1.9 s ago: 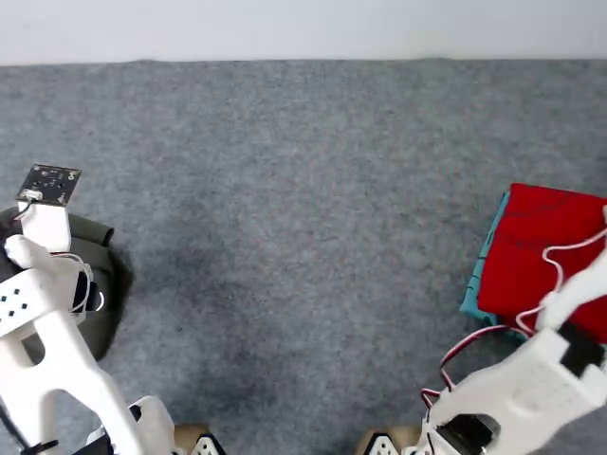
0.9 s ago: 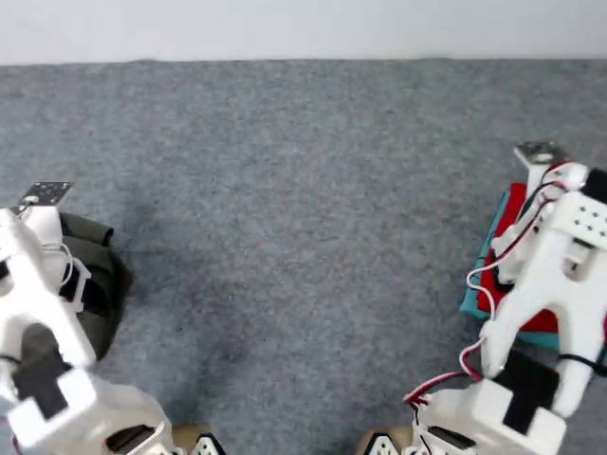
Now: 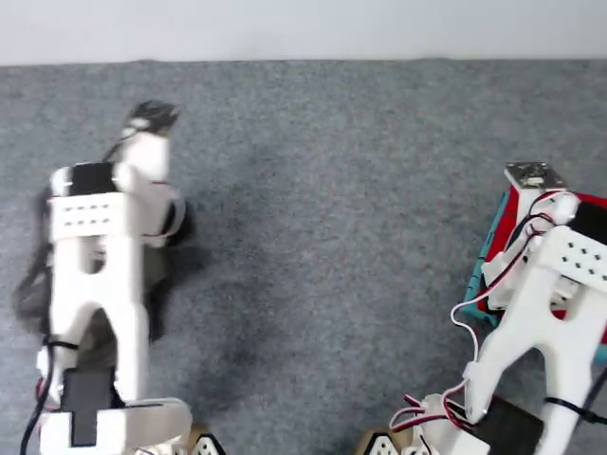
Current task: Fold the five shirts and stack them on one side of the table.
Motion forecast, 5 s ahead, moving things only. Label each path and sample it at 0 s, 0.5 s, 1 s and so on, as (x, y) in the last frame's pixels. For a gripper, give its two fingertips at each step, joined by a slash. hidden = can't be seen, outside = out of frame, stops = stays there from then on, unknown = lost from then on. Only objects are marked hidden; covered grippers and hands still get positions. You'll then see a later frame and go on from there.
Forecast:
dark olive printed t-shirt: (102, 277) (204, 251) (207, 248) (207, 248) (207, 248) (207, 248) (203, 240) (194, 216) (175, 205) (145, 220) (133, 231)
left gripper: (159, 229)/(150, 227) (245, 220)/(230, 212) (216, 264)/(195, 252) (167, 326)/(142, 309) (160, 325)/(142, 312) (154, 325)/(142, 316) (138, 298)/(130, 293) (105, 224)/(95, 221) (52, 182)/(42, 183) (11, 199)/(2, 201) outside
right gripper: (508, 298)/(525, 303) (508, 298)/(525, 303) (508, 298)/(525, 303) (497, 313)/(514, 318) (497, 313)/(514, 318) (497, 313)/(514, 318) (497, 313)/(514, 318) (467, 306)/(484, 308) (381, 288)/(397, 281) (294, 269)/(309, 258) (242, 248)/(254, 238)

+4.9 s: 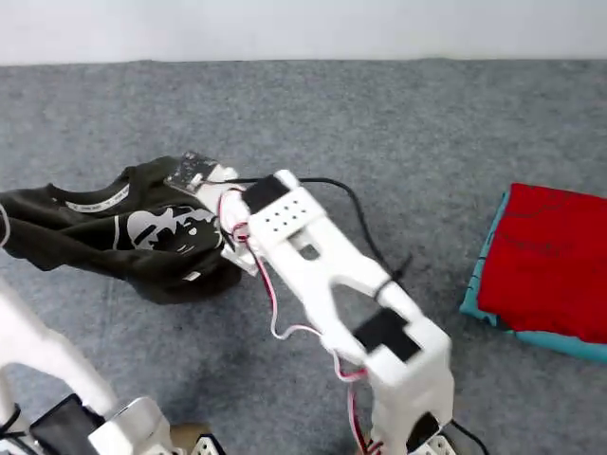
dark olive printed t-shirt: (133, 231) (135, 233) (135, 238) (136, 238) (137, 241) (144, 241) (151, 241) (159, 239) (170, 228) (181, 218) (219, 198)
left gripper: outside outside outside outside outside outside outside (13, 227)/(4, 231) (28, 217)/(18, 220) (43, 207)/(32, 209) (25, 152)/(15, 153)
right gripper: (241, 254)/(254, 243) (242, 226)/(252, 218) (231, 219)/(242, 209) (205, 264)/(219, 248) (210, 270)/(223, 255) (228, 264)/(239, 253) (246, 259)/(255, 250) (264, 246)/(272, 240) (284, 203)/(292, 198) (305, 161)/(313, 155) (378, 134)/(389, 128)

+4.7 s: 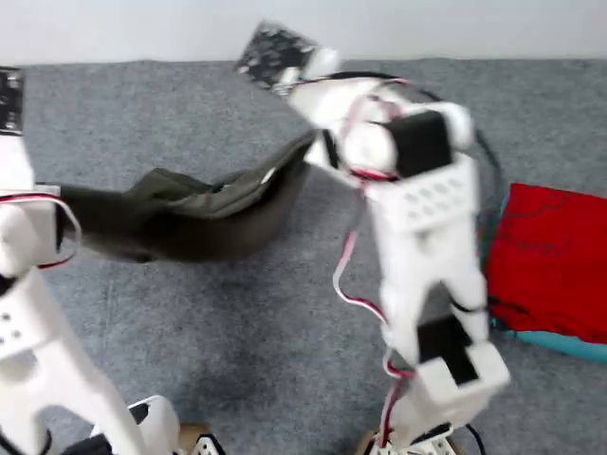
dark olive printed t-shirt: (185, 213) (242, 188) (280, 237) (266, 270) (285, 226) (280, 201) (276, 230) (275, 249) (275, 261) (275, 267) (275, 269)
left gripper: (49, 203)/(38, 205) (9, 118)/(0, 118) outside outside (138, 87)/(129, 83) (154, 59)/(145, 55) (154, 116)/(145, 111) (155, 187)/(147, 181) (157, 267)/(149, 261) (158, 311)/(150, 304) (159, 330)/(151, 323)
right gripper: (313, 144)/(322, 138) (422, 128)/(433, 120) (555, 180)/(571, 174) (531, 185)/(547, 178) (459, 118)/(469, 113) (425, 78)/(433, 73) (415, 137)/(423, 133) (418, 186)/(426, 181) (430, 228)/(438, 223) (435, 255)/(444, 250) (436, 272)/(445, 267)

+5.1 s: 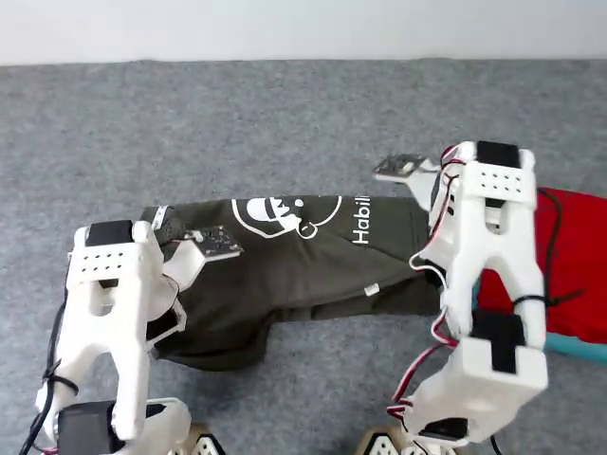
dark olive printed t-shirt: (275, 269) (275, 269) (275, 269) (278, 265) (282, 260) (282, 260) (282, 260) (285, 256) (290, 251) (294, 246) (299, 241)
left gripper: (159, 334)/(151, 327) (163, 307)/(142, 294) (163, 271)/(145, 261) (174, 258)/(159, 250) (151, 253)/(136, 248) (87, 261)/(73, 261) (26, 301)/(13, 306) (13, 309)/(1, 315) stops
right gripper: (436, 275)/(445, 270) (434, 258)/(453, 248) (413, 234)/(430, 224) (396, 219)/(410, 210) (392, 199)/(406, 191) (332, 239)/(346, 228) (237, 340)/(246, 322) (220, 337)/(227, 321) (223, 308)/(229, 296) (226, 279)/(231, 271) (249, 237)/(255, 230)

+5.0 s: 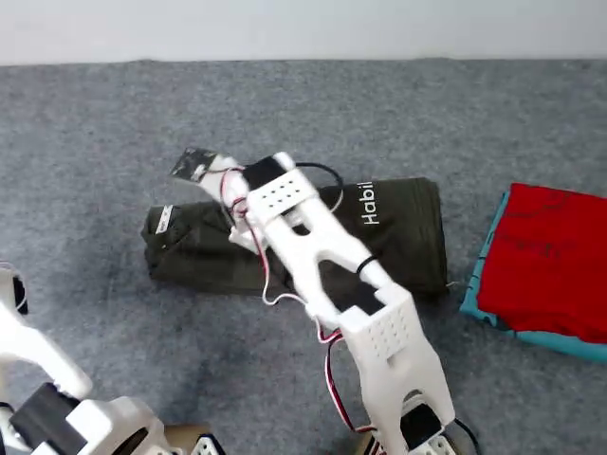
left gripper: (13, 309)/(1, 315) (13, 309)/(1, 315) (13, 309)/(1, 315) (13, 309)/(1, 315) (15, 292)/(3, 298) (19, 288)/(6, 294) (19, 288)/(6, 294) (21, 292)/(8, 298) (26, 298)/(13, 303) (30, 298)/(17, 302) (34, 298)/(21, 302)
right gripper: (249, 237)/(255, 230) (233, 226)/(247, 213) (230, 239)/(242, 227) (224, 226)/(235, 214) (242, 258)/(252, 247) (233, 239)/(245, 227) (263, 268)/(273, 257) (267, 245)/(279, 235) (316, 219)/(332, 212) (406, 212)/(427, 211) (411, 219)/(424, 218)

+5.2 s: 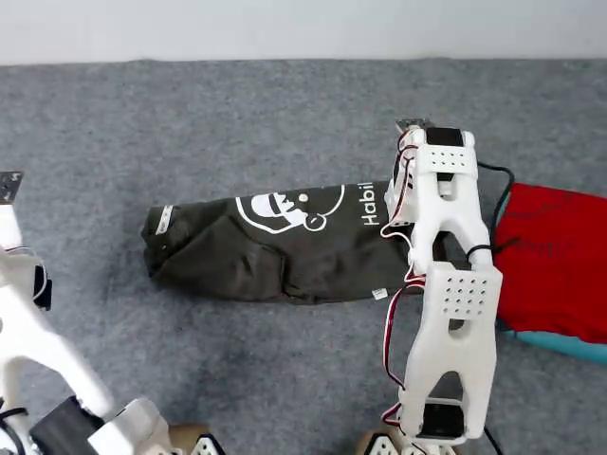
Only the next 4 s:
dark olive printed t-shirt: (299, 244) (299, 245) (277, 246) (249, 246) (237, 245) (230, 244) stops
left gripper: (36, 298)/(23, 302) (36, 298)/(23, 302) (36, 298)/(23, 302) (36, 298)/(23, 302) (35, 296)/(22, 301) (35, 296)/(22, 300) (35, 296)/(22, 300) (55, 289)/(40, 293) (105, 272)/(86, 274)
right gripper: (414, 222)/(423, 221) (402, 215)/(412, 213) (317, 210)/(325, 206) (245, 218)/(252, 211) (204, 232)/(213, 224) (187, 234)/(197, 223) (215, 231)/(227, 218) (251, 230)/(263, 218) (271, 197)/(284, 186)

